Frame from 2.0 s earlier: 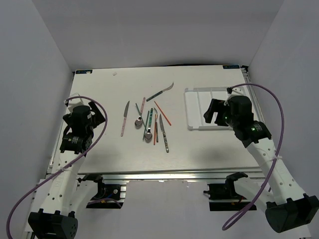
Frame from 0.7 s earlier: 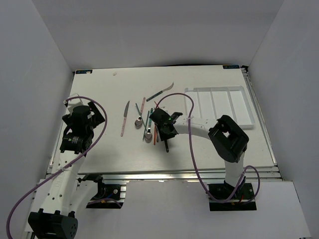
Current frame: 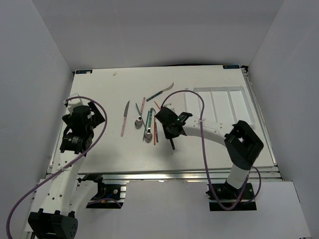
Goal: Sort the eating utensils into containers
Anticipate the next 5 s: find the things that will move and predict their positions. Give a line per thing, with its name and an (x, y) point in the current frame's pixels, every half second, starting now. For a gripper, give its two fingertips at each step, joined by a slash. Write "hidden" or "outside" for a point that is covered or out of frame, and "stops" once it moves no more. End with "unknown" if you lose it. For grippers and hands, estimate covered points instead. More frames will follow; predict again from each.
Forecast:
dark-handled knife: (168, 130) (193, 108) stops
pink-handled knife: (125, 118) (125, 118) (125, 118) (125, 118) (125, 118) (125, 118) (125, 118) (125, 118) (127, 116) (140, 111) (154, 108)
robot's left gripper: (80, 122)/(97, 114) (81, 123)/(97, 114) (82, 123)/(98, 115) (82, 123)/(98, 115) (82, 123)/(99, 115) (83, 123)/(100, 115) (104, 123)/(119, 118) (120, 129)/(131, 126) (123, 128)/(125, 128) (140, 123)/(142, 123) (154, 125)/(156, 125)
robot's right gripper: (169, 136)/(170, 135) (193, 115)/(194, 115) (195, 111)/(196, 111) (182, 108)/(196, 106) (154, 123)/(159, 121) (148, 121)/(152, 120) (152, 124)/(160, 121) (165, 130)/(174, 127) (168, 132)/(180, 127) (162, 127)/(175, 124) (154, 118)/(163, 117)

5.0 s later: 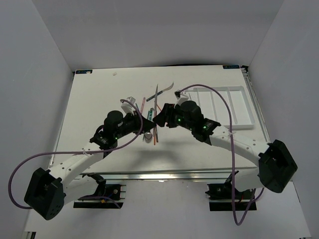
pink-handled knife: (156, 108) (157, 109) (189, 100) (190, 106) (191, 110) stops
orange chopstick: (162, 113) (162, 113) (162, 113) (162, 113) (162, 113) (162, 113) (162, 113) (166, 115) (196, 101) (202, 106) hidden
robot's left gripper: (155, 124)/(156, 124) (150, 126)/(159, 126) (121, 120)/(138, 119) (114, 124)/(132, 124) (112, 123)/(129, 123) (101, 122)/(119, 119) stops
robot's right gripper: (153, 119)/(161, 119) (154, 118)/(155, 118) (188, 107)/(189, 107) (190, 111)/(193, 111) (188, 104)/(196, 104) (167, 111)/(171, 110) (163, 115)/(166, 114) (167, 116)/(167, 116) (195, 101)/(195, 101) (204, 111)/(207, 111) (181, 104)/(190, 103)

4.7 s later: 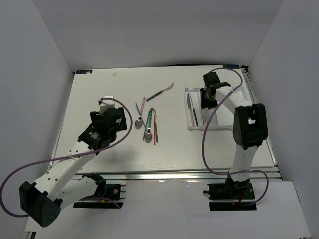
orange chopstick: (155, 129) (155, 129) (155, 129) (155, 129) (155, 129) (156, 130) (164, 123) (183, 112) (207, 105) (206, 110) hidden
robot's left gripper: (102, 123)/(120, 120) (102, 123)/(120, 121) (101, 123)/(119, 120) (101, 123)/(119, 120) (101, 123)/(119, 120) (101, 123)/(119, 120) (101, 124)/(119, 121) (101, 124)/(119, 121) (103, 124)/(120, 122) (109, 123)/(126, 120) (135, 113)/(144, 111)
robot's right gripper: (203, 108)/(208, 108) (156, 117)/(162, 115) (151, 126)/(154, 125) (150, 126)/(154, 126) (153, 127)/(156, 127) (155, 126)/(155, 126) (156, 125)/(156, 125) (192, 104)/(192, 104) (208, 104)/(208, 104) (196, 101)/(201, 100) (189, 121)/(195, 120)

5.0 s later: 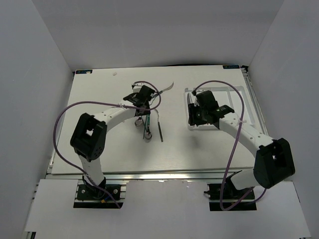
green chopstick: (146, 125) (146, 125) (146, 125) (146, 125) (148, 117) (159, 116) (163, 117) (179, 108) (200, 106) (212, 108) (213, 109)
robot's left gripper: (137, 113)/(144, 112) (144, 118)/(148, 118) (144, 119)/(147, 119) (145, 120)/(147, 120) (145, 117)/(145, 117) (160, 112)/(160, 112) (165, 113)/(165, 113) (151, 112)/(165, 108) (119, 106)/(135, 100) (118, 110)/(133, 105) (124, 114)/(133, 108)
robot's right gripper: (189, 122)/(195, 121) (190, 124)/(196, 124) (189, 125)/(196, 124) (189, 125)/(196, 124) (182, 126)/(190, 125) (164, 122)/(169, 122) (160, 119)/(161, 120) (171, 113)/(171, 113) (207, 106)/(207, 106) (207, 104)/(212, 103) (198, 104)/(204, 104)

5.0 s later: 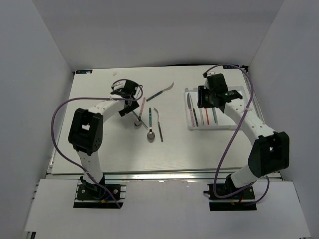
green chopstick: (138, 117) (138, 117) (138, 118) (148, 114) (162, 115) (172, 113) (201, 110) (212, 109) stops
robot's left gripper: (124, 114)/(133, 108) (129, 113)/(134, 110) (132, 111)/(132, 111) (143, 103)/(143, 103) (164, 107)/(164, 107) (159, 107)/(169, 103) (125, 106)/(142, 103) (112, 128)/(130, 128) (105, 125)/(123, 123) stops
robot's right gripper: (198, 104)/(204, 104) (197, 106)/(203, 106) (195, 108)/(201, 107) (172, 115)/(178, 114) (160, 117)/(166, 117) (166, 116)/(166, 116) (206, 109)/(206, 109) (210, 106)/(215, 106) (173, 108)/(183, 106) (158, 123)/(165, 121) (160, 127)/(160, 127)

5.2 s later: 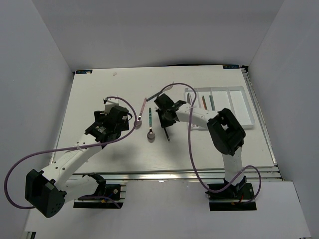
dark-handled fork: (163, 124) (217, 99) (221, 107) stops
green-handled fork: (161, 92) (161, 92) (161, 92) (161, 92) (161, 92) (161, 92) (168, 82) (198, 71) (223, 93) (221, 98) (222, 105)
robot's left gripper: (104, 124)/(121, 122) (107, 125)/(124, 123) (117, 118)/(134, 117) (141, 84)/(155, 87) (153, 91)/(162, 96) (159, 93)/(161, 94) (168, 84)/(168, 84) (200, 74)/(200, 74) (222, 93)/(222, 93) (221, 99)/(223, 98) (220, 100)/(227, 96)
robot's right gripper: (164, 126)/(164, 126) (219, 102)/(219, 102) (217, 105)/(229, 106) (211, 98)/(226, 98) (200, 109)/(213, 108) (201, 108)/(213, 107) (200, 111)/(212, 112) (219, 102)/(233, 106) (227, 106)/(243, 109) (226, 108)/(242, 111) (224, 108)/(241, 110)

